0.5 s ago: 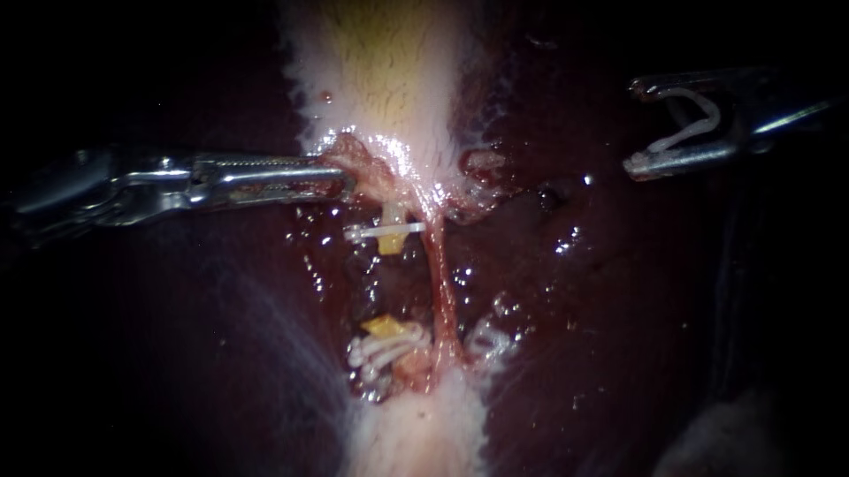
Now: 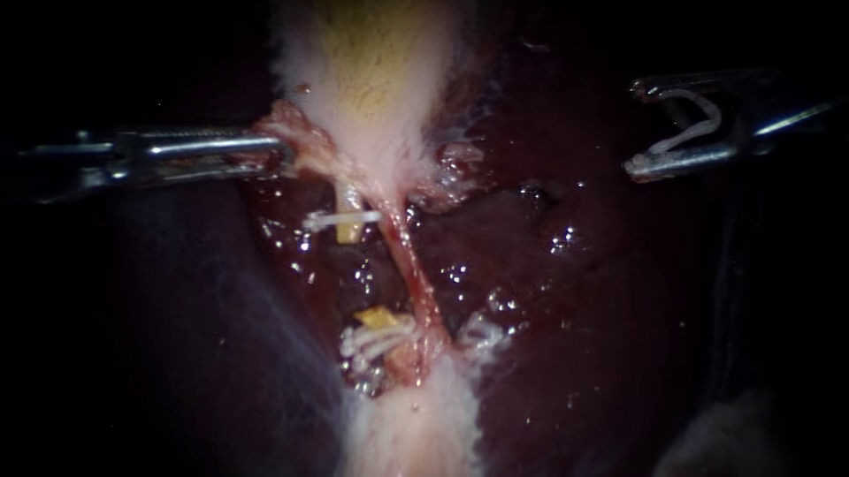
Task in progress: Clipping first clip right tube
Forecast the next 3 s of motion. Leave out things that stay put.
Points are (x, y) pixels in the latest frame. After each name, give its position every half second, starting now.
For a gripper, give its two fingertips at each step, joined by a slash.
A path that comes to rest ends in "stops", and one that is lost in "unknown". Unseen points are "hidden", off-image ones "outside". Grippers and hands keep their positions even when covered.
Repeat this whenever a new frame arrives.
white surgical clip: (687, 119) (623, 187) (556, 246) (484, 270) (436, 295) (419, 315) (417, 347)
red artery tube: (411, 274) (405, 270) (400, 266) (401, 266) (400, 265) (399, 265) (390, 280)
left forceps gripper: (288, 146)/(284, 164) (278, 137)/(274, 155) (272, 130)/(268, 148) stops
right clip applier gripper: (633, 89)/(629, 168) (572, 158)/(568, 235) (508, 219)/(504, 294) (440, 246)/(434, 319) (398, 275)/(390, 342) (375, 297)/(363, 364) (365, 327)/(366, 396)

